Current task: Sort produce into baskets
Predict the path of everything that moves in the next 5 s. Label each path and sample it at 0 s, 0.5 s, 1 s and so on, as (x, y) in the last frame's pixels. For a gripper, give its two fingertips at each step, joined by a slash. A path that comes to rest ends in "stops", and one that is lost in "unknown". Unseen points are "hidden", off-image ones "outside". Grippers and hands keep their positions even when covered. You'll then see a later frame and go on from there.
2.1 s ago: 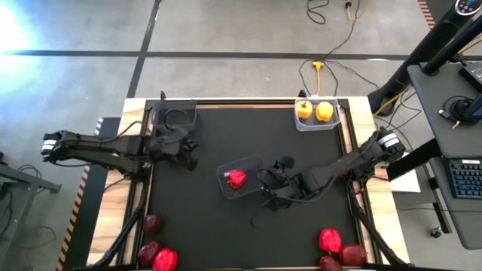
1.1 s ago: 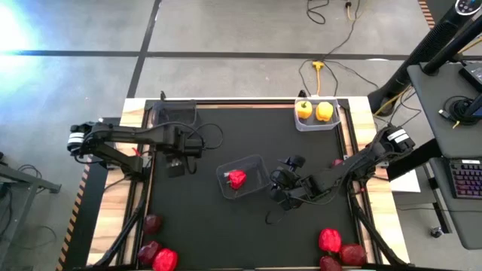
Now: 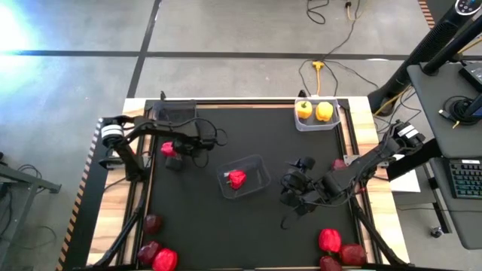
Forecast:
red bell pepper: (170, 149) (197, 156) (223, 162) (249, 169) (253, 166) stops
left gripper: (169, 157)/(172, 141) (196, 164)/(198, 147) (223, 170)/(223, 154) (249, 177)/(249, 160) (254, 175)/(252, 158) (257, 177)/(254, 157) (248, 177)/(247, 155) (237, 173)/(235, 153) (234, 170)/(232, 152) (241, 185)/(240, 165) (242, 191)/(244, 172)
right gripper: (280, 194)/(284, 175) (280, 194)/(284, 175) (281, 193)/(285, 174) (281, 193)/(285, 174) (281, 194)/(282, 177) (282, 195)/(280, 179) (285, 201)/(286, 183) (293, 210)/(295, 190) (300, 221)/(302, 198) (316, 244)/(317, 220) (327, 254)/(326, 228)

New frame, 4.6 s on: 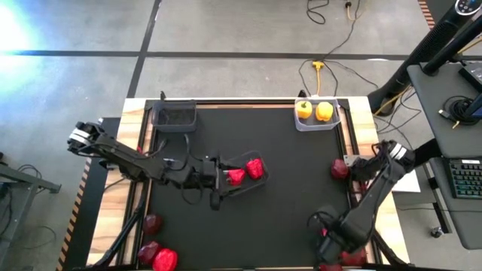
small red bell pepper: (236, 176) (236, 176) (236, 176) (236, 175) (235, 175) (233, 175) (229, 175) (225, 174) stops
red bell pepper: (329, 240) (329, 240) hidden (320, 239) (263, 192) (242, 174) stops
left gripper: (242, 188)/(242, 168) (243, 191)/(244, 173) (241, 193)/(243, 174) (232, 200)/(233, 179) (207, 211)/(213, 187) (204, 206)/(210, 181) (204, 204)/(209, 179) (192, 227)/(199, 207) (168, 252)/(182, 233) (160, 260)/(177, 244) (156, 264)/(175, 254)
right gripper: (320, 249)/(320, 225) (327, 253)/(326, 228) (325, 252)/(324, 229) (319, 250)/(318, 229) (260, 202)/(263, 182) (239, 183)/(242, 164) (241, 187)/(245, 167) (238, 187)/(242, 167) (240, 190)/(244, 168) (247, 206)/(248, 186) (255, 225)/(252, 207)

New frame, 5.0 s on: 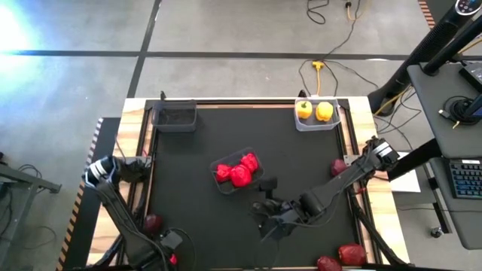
large red bell pepper: (165, 260) (179, 245) (193, 229) (208, 209) (227, 168) stops
left gripper: (156, 264)/(175, 254) (171, 250)/(189, 238) (185, 236)/(202, 222) (202, 217)/(216, 201) (225, 178)/(232, 159) (204, 206)/(215, 186) (183, 233)/(199, 213) (160, 242)/(177, 223) (148, 235)/(163, 219) (159, 220)/(172, 207) (181, 174)/(188, 159)
right gripper: (255, 225)/(252, 207) (258, 223)/(256, 204) (261, 221)/(259, 202) (265, 222)/(264, 202) (275, 237)/(275, 217) (272, 235)/(272, 215) (269, 233)/(269, 213) (262, 227)/(261, 208) (259, 224)/(257, 206) (261, 225)/(260, 207) (263, 235)/(263, 216)

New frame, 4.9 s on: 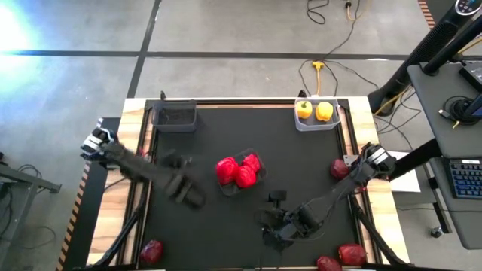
left gripper: (181, 187)/(191, 172) (181, 119)/(178, 104) (176, 118)/(173, 104) (178, 124)/(174, 106) (172, 159)/(174, 143) (152, 232)/(170, 222) (141, 254)/(162, 241) (140, 258)/(161, 244) (140, 261)/(158, 247) (140, 261)/(157, 248) (166, 224)/(181, 211)
right gripper: (260, 230)/(259, 212) (278, 252)/(278, 233) (286, 260)/(284, 241) (284, 258)/(281, 239) (277, 253)/(274, 232) (261, 241)/(261, 215) (254, 232)/(253, 206) stops

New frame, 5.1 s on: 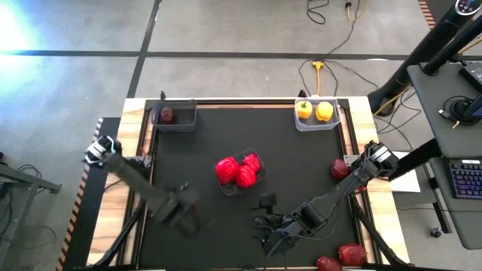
left gripper: (172, 215)/(187, 202) (190, 134)/(191, 117) (178, 121)/(173, 105) (183, 121)/(172, 105) (200, 149)/(193, 129) (212, 166)/(207, 144) (217, 168)/(212, 146) (222, 169)/(218, 147) (222, 173)/(218, 150) (213, 184)/(212, 157) (191, 204)/(189, 175)
right gripper: (254, 232)/(253, 209) (254, 236)/(254, 214) (258, 234)/(258, 212) (259, 234)/(260, 213) (263, 240)/(264, 221) (278, 250)/(278, 231) (308, 264)/(310, 247) (323, 269)/(326, 255) (314, 266)/(318, 250) (288, 254)/(291, 236) (249, 230)/(252, 212)

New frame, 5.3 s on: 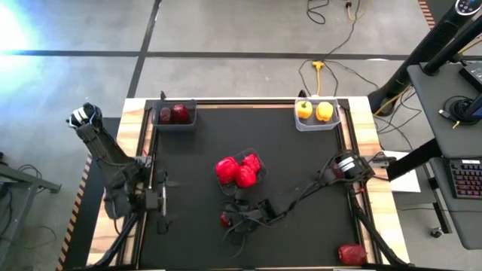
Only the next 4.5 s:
red apple: (229, 219) (224, 221) (226, 221) (227, 221) (231, 221) (208, 181) hidden (187, 110) stops
left gripper: (179, 217)/(182, 186) (191, 239)/(197, 215) (203, 235)/(205, 212) (220, 236)/(220, 212) (231, 232)/(233, 212) (212, 190)/(208, 172) (193, 140)/(186, 124) (190, 119)/(183, 103) (202, 121)/(189, 104) (215, 155)/(209, 137)
right gripper: (227, 228)/(230, 210) (222, 230)/(226, 212) (226, 232)/(230, 210) (244, 245)/(247, 224) (254, 252)/(256, 231) (258, 253)/(260, 233) (259, 253)/(262, 233) (260, 252)/(263, 232) (263, 250)/(266, 230) (277, 248)/(278, 230)

